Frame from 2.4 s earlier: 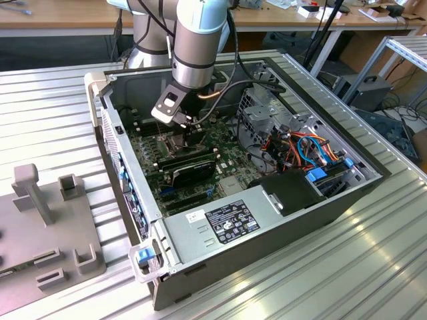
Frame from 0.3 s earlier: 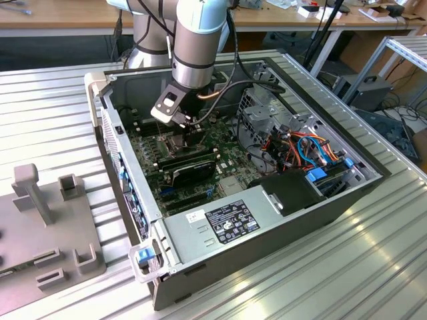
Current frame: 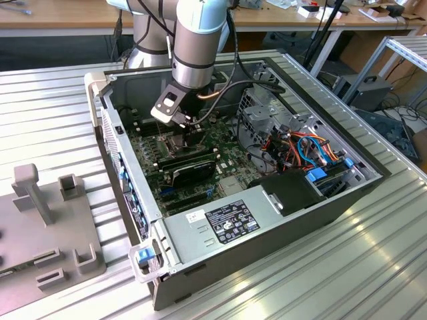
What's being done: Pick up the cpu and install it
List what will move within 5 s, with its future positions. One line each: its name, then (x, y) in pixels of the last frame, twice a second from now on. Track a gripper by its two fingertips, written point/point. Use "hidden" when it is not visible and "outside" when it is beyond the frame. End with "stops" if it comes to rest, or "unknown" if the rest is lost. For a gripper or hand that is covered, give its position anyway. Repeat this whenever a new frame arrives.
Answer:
gripper: (186, 148)/(179, 136) (186, 148)/(179, 135) (187, 149)/(178, 134) (188, 145)/(179, 130) (188, 143)/(179, 128) (189, 140)/(180, 125) (189, 138)/(180, 123) (189, 136)/(180, 121) stops

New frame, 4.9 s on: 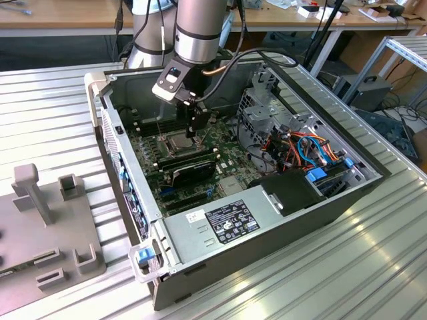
gripper: (191, 135)/(181, 120) (191, 135)/(181, 120) (190, 133)/(182, 123) (188, 131)/(184, 126) (186, 128)/(186, 128) (186, 130)/(186, 130) (184, 134)/(184, 134) (184, 137)/(184, 137) (184, 138)/(184, 138) stops

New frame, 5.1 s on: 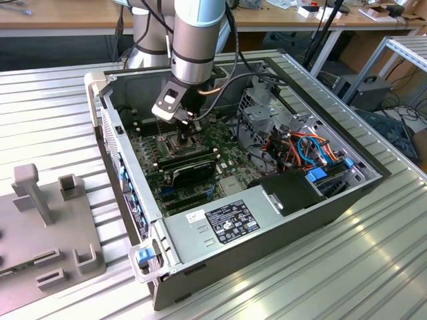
gripper: (183, 141)/(183, 141) (183, 142)/(183, 142) (183, 142)/(183, 142) (183, 140)/(183, 140) (185, 133)/(184, 133) (186, 126)/(186, 126) (186, 123)/(186, 122) (186, 122)/(186, 122) stops

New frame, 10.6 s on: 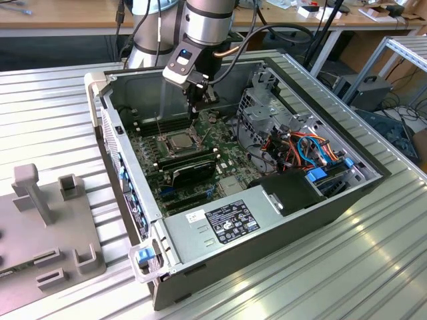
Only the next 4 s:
gripper: (193, 117)/(193, 117) (193, 117)/(193, 117) (195, 116)/(195, 116) (200, 115)/(200, 115) (205, 114)/(205, 114) (211, 113)/(211, 113) (216, 112)/(216, 112) (217, 114)/(217, 114) (216, 118)/(216, 118)

